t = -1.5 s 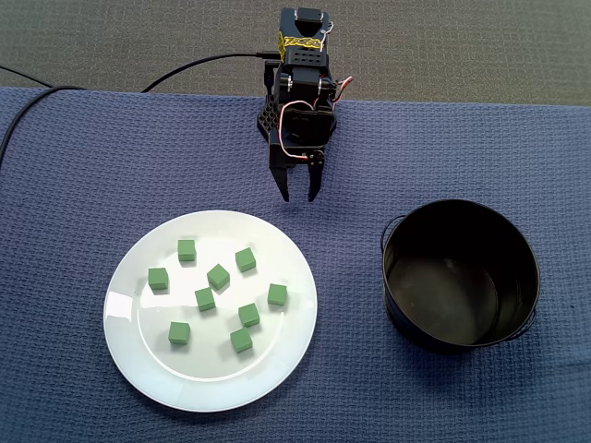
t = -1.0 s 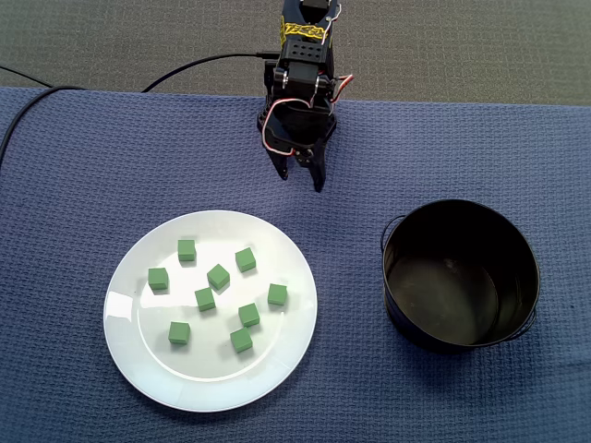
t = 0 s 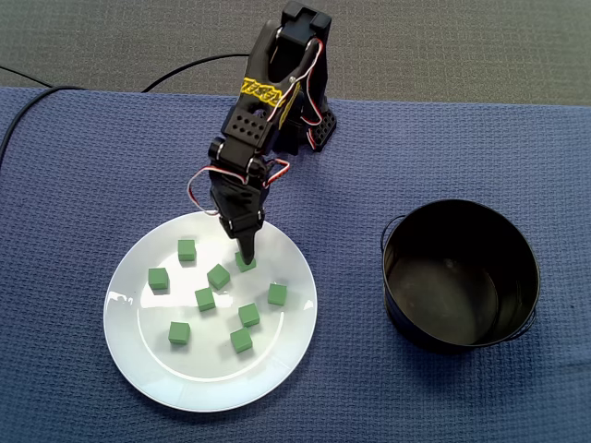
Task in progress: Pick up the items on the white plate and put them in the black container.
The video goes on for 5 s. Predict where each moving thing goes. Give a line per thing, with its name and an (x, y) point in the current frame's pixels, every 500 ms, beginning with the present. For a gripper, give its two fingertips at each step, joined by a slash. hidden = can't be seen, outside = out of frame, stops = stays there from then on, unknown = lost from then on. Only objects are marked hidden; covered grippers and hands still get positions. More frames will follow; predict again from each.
green cube: (246, 259) (244, 257) (242, 254) (258, 245) (354, 243) (454, 268) (443, 287) (444, 295) (444, 304) stops
gripper: (233, 232)/(238, 249) (232, 247)/(238, 263) (236, 248)/(239, 255) (227, 240)/(228, 243) (357, 231)/(359, 231) (447, 290)/(450, 290) (429, 287)/(441, 290) (424, 253)/(450, 258) (276, 251)/(269, 271) (285, 278)/(275, 303) (281, 267)/(272, 290)

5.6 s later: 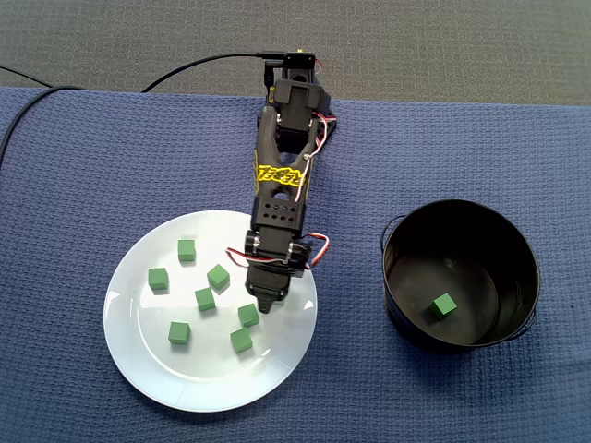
green cube: hidden hidden (273, 250) (466, 221) (474, 277) (476, 297) (489, 302) stops
gripper: (275, 273)/(268, 292) (280, 276)/(279, 278) (247, 264)/(246, 267) (447, 226)/(450, 225) (457, 289)/(460, 290) (450, 285)/(474, 293) (388, 239)/(410, 249) (209, 197)/(205, 216) (184, 215)/(179, 234) (185, 229)/(182, 248) (180, 239)/(179, 251)

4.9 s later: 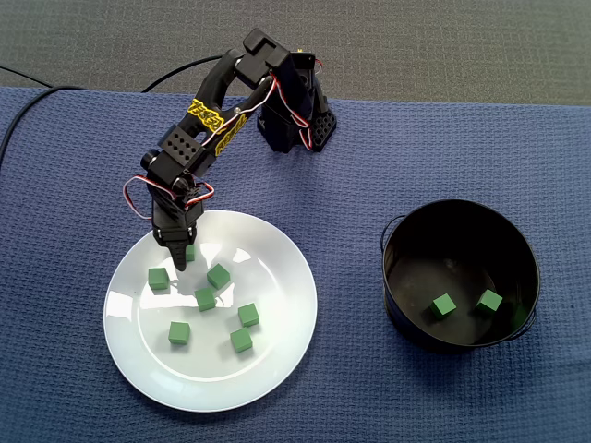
green cube: (187, 250) (177, 241) (225, 216) (349, 215) (422, 258) (459, 274) (464, 274) stops
gripper: (181, 238)/(179, 255) (178, 244)/(178, 247) (155, 205)/(155, 207) (419, 203)/(422, 203) (449, 279)/(452, 279) (444, 274)/(458, 279) (403, 229)/(430, 237) (209, 233)/(216, 253) (203, 248)/(214, 269) (195, 260)/(210, 280) (203, 272)/(218, 291)

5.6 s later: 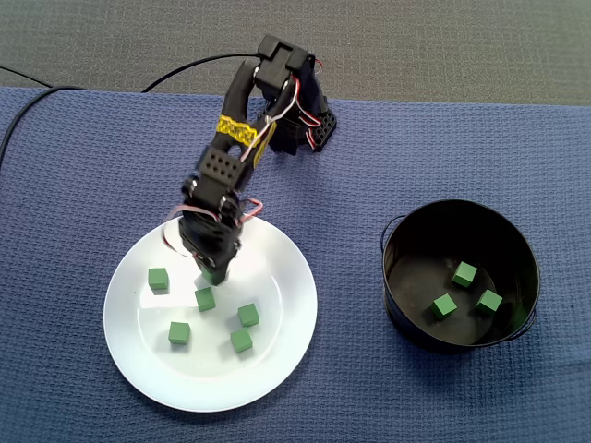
green cube: (212, 273) (323, 267) (433, 261) (458, 272) (467, 305) stops
green cube: (248, 315) (248, 315) (248, 315) (248, 315) (248, 315) (248, 315) (248, 315) (248, 315) (248, 314) (246, 308) (284, 262)
gripper: (204, 273)/(205, 276) (215, 233)/(216, 234) (491, 233)/(494, 233) (451, 279)/(454, 280) (458, 258)/(494, 263) (274, 246)/(286, 264) (243, 283)/(245, 311) (247, 292)/(252, 319) (243, 294)/(249, 318) (240, 299)/(241, 303) (249, 280)/(250, 283)

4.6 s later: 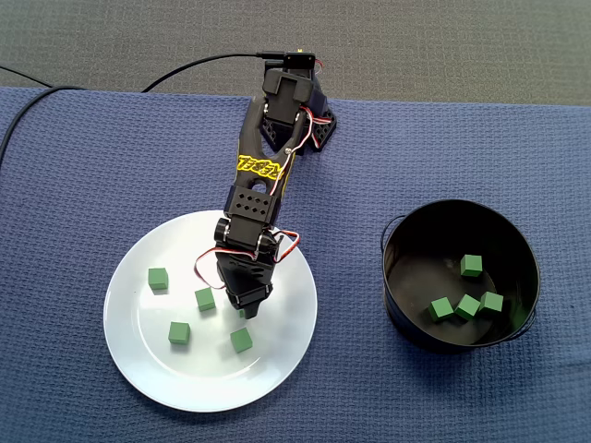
green cube: (246, 307) (294, 250) (464, 228) (466, 264) (467, 285) stops
green cube: (205, 299) (205, 299) (205, 299) (205, 299) (205, 299) (205, 299) (205, 299) (204, 298) (252, 272) (377, 210) (440, 244)
gripper: (240, 299)/(241, 302) (280, 257)/(282, 258) (455, 230)/(459, 230) (437, 272)/(463, 275) (283, 256)/(297, 271) (188, 262)/(189, 282) (199, 284)/(201, 305) (203, 290)/(205, 301) (193, 283)/(194, 286) (358, 221)/(360, 221) (465, 257)/(468, 257)

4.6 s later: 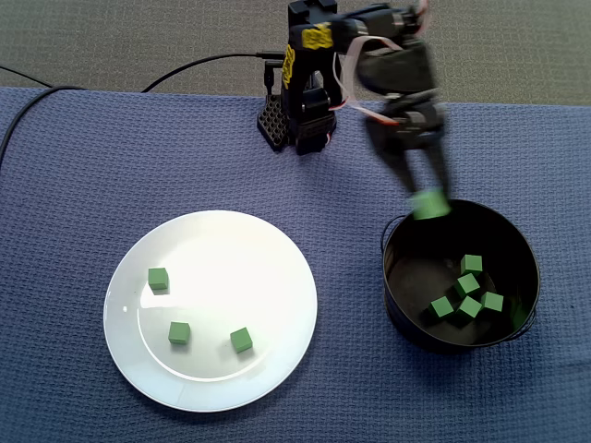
green cube: (429, 204) (443, 254) (453, 293) stops
green cube: (241, 340) (241, 340) (241, 340) (241, 340) (241, 340) (241, 340) (241, 340) (240, 334) (227, 304) (410, 199) (443, 266)
gripper: (414, 212)/(417, 212) (458, 266)/(461, 266) (448, 265)/(474, 272) (342, 242)/(370, 254) (231, 293)/(244, 317) (236, 309)/(242, 336) (236, 319)/(242, 342) (235, 324)/(237, 331) (226, 299)/(227, 302) (388, 206)/(392, 206) (435, 264)/(439, 265)

